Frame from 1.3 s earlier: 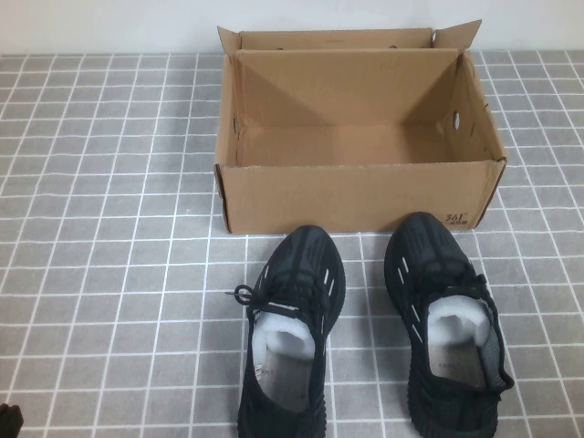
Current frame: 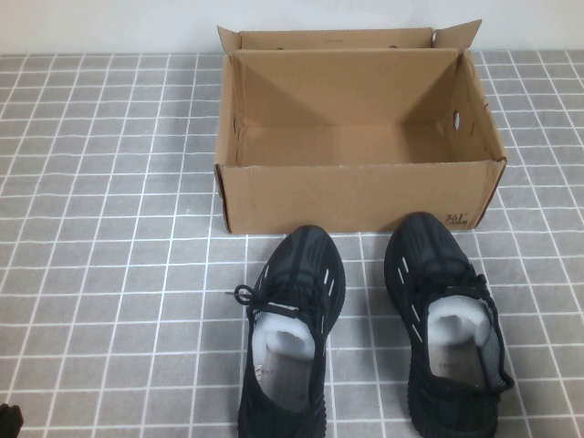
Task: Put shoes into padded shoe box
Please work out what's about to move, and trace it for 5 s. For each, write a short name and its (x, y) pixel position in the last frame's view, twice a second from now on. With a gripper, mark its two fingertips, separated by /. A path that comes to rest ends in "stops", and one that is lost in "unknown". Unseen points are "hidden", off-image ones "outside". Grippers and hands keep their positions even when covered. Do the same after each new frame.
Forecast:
robot's right gripper: outside outside outside outside outside outside outside (571, 320)/(571, 320) (500, 330)/(500, 330) (485, 346)/(485, 345) (473, 346)/(483, 321)

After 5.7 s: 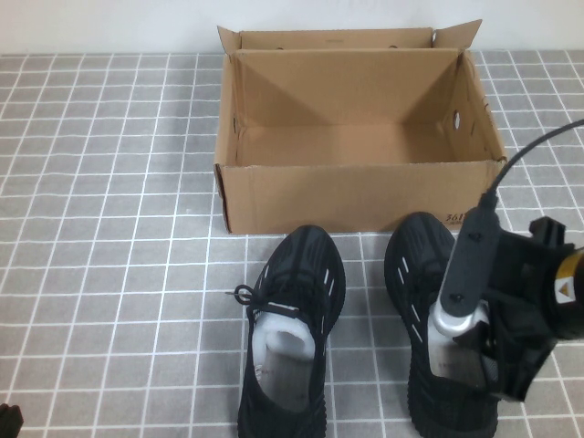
black sneaker with white stripes: (445, 327) (445, 327) (446, 327) (447, 327) (441, 296) (369, 150) (346, 76) (346, 76) (354, 89) (357, 108) (358, 127)
robot's right gripper: (459, 337)/(471, 298) (446, 312)/(457, 274) (444, 294)/(455, 256) (443, 299)/(444, 293) (458, 251)/(459, 249) (415, 67)/(418, 66) (385, 5)/(388, 5) (368, 34)/(371, 35) (367, 44)/(369, 44) (357, 66)/(359, 67) (351, 61)/(364, 61)

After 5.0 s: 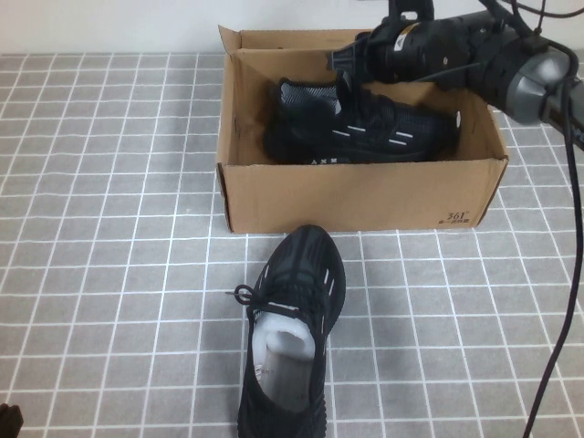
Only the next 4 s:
robot's right gripper: (351, 61)/(364, 61) outside outside outside outside outside outside outside outside

